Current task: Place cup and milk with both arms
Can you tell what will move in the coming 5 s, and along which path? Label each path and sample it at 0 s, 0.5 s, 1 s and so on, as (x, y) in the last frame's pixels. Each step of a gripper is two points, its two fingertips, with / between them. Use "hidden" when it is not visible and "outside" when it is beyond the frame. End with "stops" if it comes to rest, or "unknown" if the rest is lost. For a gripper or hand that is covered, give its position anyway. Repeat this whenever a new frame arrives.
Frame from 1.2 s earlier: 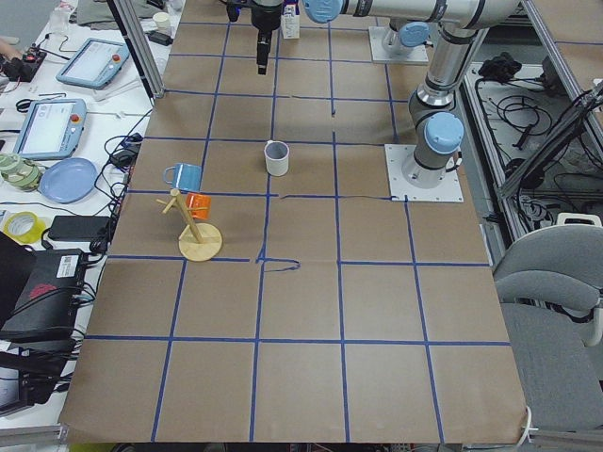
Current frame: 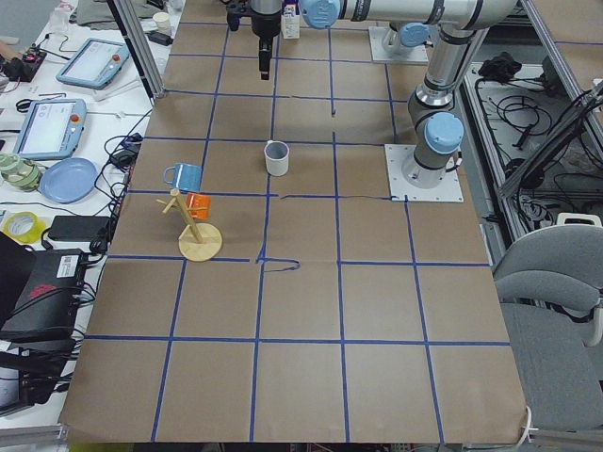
white cup: (276, 158) (276, 158) (276, 158) (276, 158) (276, 158) (276, 158) (276, 158) (276, 151) (274, 130) (273, 109) (275, 95)
robot gripper: (265, 79)/(265, 73) (264, 80)/(264, 73) (264, 80)/(264, 73) (264, 84)/(264, 77) (266, 96)/(266, 89) (275, 136)/(274, 127) (280, 156)/(277, 144) (282, 162)/(278, 149) (280, 140)/(277, 129) (278, 118)/(276, 108) (279, 103)/(277, 94)

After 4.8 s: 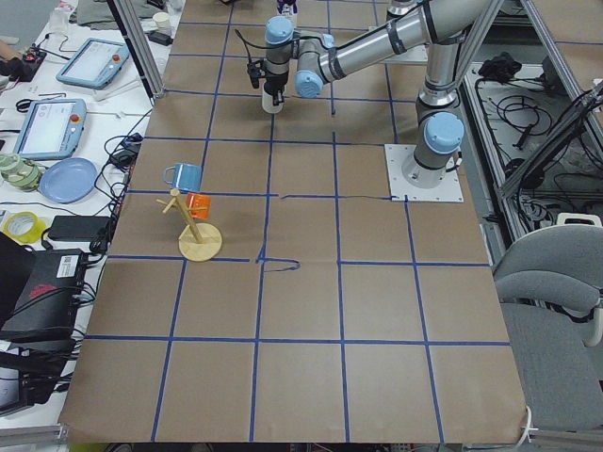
white cup: (272, 97) (278, 93) (284, 89) stops
milk carton: (290, 19) (278, 17) (266, 16) (269, 26) (279, 43) (285, 54) stops
robot gripper: (277, 105)/(275, 96) (281, 101)/(280, 91) (285, 96)/(285, 86) (283, 101)/(283, 91) (277, 110)/(278, 101) (272, 111)/(274, 103) (269, 99)/(271, 91) (266, 86)/(267, 78) (265, 79)/(266, 72) stops

